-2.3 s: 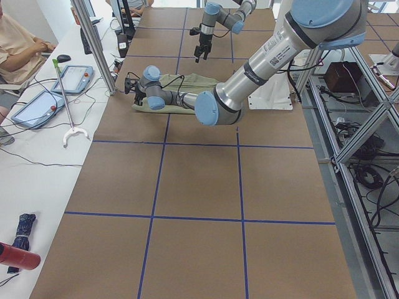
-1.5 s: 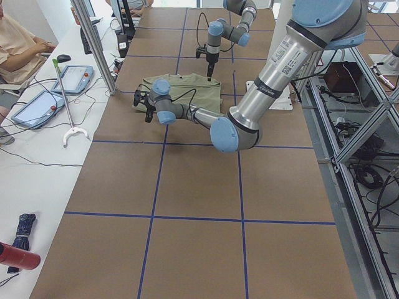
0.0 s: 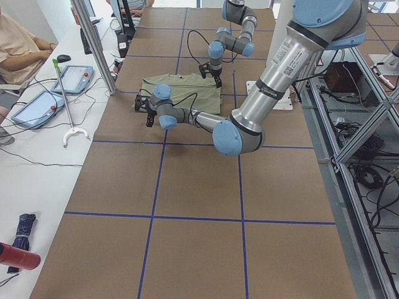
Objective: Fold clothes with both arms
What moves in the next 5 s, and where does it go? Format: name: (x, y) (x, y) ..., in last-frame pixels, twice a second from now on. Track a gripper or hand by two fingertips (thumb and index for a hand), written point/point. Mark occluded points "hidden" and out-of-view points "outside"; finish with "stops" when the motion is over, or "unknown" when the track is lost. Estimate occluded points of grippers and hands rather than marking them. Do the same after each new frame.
robot's left gripper: (148, 125)/(149, 111) (148, 122)/(149, 108) (148, 121)/(150, 107) (148, 120)/(150, 106) (148, 119)/(150, 105) (149, 118)/(150, 104) (149, 117)/(150, 103) (149, 117)/(150, 103) (149, 117)/(150, 103) (150, 117)/(152, 103) (155, 113)/(157, 99)
robot's right gripper: (218, 88)/(214, 77) (219, 80)/(214, 70) (219, 71)/(214, 61) (208, 78)/(204, 68) (196, 83)/(193, 74) (192, 78)/(189, 68) (191, 71)/(187, 62) (180, 80)/(178, 70) (172, 81)/(171, 71) (168, 72)/(167, 63) (185, 75)/(188, 67)

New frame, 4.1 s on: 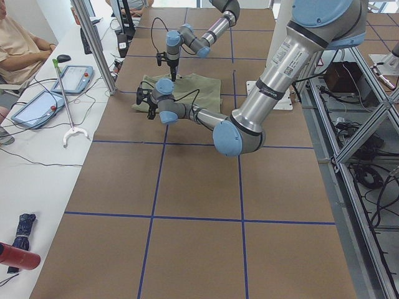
robot's left gripper: (149, 117)/(150, 103) (151, 116)/(152, 102) (156, 111)/(158, 97) (159, 106)/(161, 91) (160, 106)/(161, 91) (159, 107)/(161, 92) (161, 106)/(161, 91) (188, 106)/(185, 91) (214, 110)/(209, 98) (221, 113)/(216, 101) (221, 113)/(217, 104)
robot's right gripper: (169, 78)/(168, 68) (171, 71)/(170, 62) (192, 77)/(196, 70) (208, 82)/(215, 77) (211, 84)/(218, 79) (215, 83)/(217, 82) (215, 81)/(216, 81) (216, 77)/(216, 77) stops

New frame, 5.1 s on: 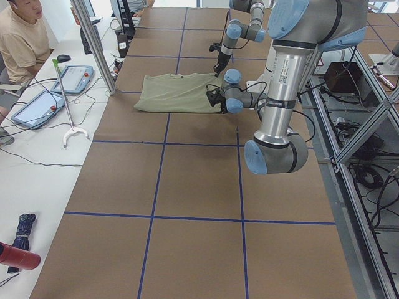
robot's left gripper: (221, 113)/(217, 104) (219, 109)/(219, 109) (222, 105)/(222, 104) (234, 92)/(234, 92) (212, 81)/(212, 80) (178, 88)/(178, 88) (167, 97)/(167, 96) (149, 108)/(149, 104) (141, 114)/(141, 106) (135, 131)/(139, 122) (134, 159)/(140, 149)
robot's right gripper: (217, 77)/(217, 77) (217, 77)/(217, 77) (218, 76)/(218, 76) (227, 68)/(228, 68) (208, 60)/(208, 60) (181, 65)/(182, 65) (170, 74)/(170, 74) (156, 77)/(161, 76) (150, 69)/(157, 65) (159, 45)/(163, 40) (174, 30)/(175, 24)

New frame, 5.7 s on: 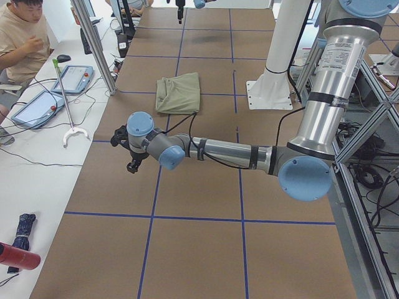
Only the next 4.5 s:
human hand on the left: (35, 37)/(42, 40) (35, 29)/(41, 29) (35, 22)/(39, 19) (36, 27)/(39, 26) (36, 36)/(40, 38) (38, 45)/(43, 49) (43, 52)/(47, 56) (48, 58)/(51, 64) (49, 60)/(53, 66) (50, 62)/(54, 68)
robot's left gripper: (135, 170)/(144, 158) (130, 174)/(142, 158) (145, 187)/(156, 169) (151, 207)/(160, 187) (149, 206)/(156, 184) (153, 210)/(159, 188) (153, 209)/(159, 187) (154, 210)/(160, 188) (154, 209)/(160, 187) (157, 215)/(162, 193)
robot's right gripper: (182, 25)/(183, 20) (186, 23)/(187, 18) (188, 23)/(190, 18) (190, 21)/(191, 16) (191, 18)/(192, 13) stops

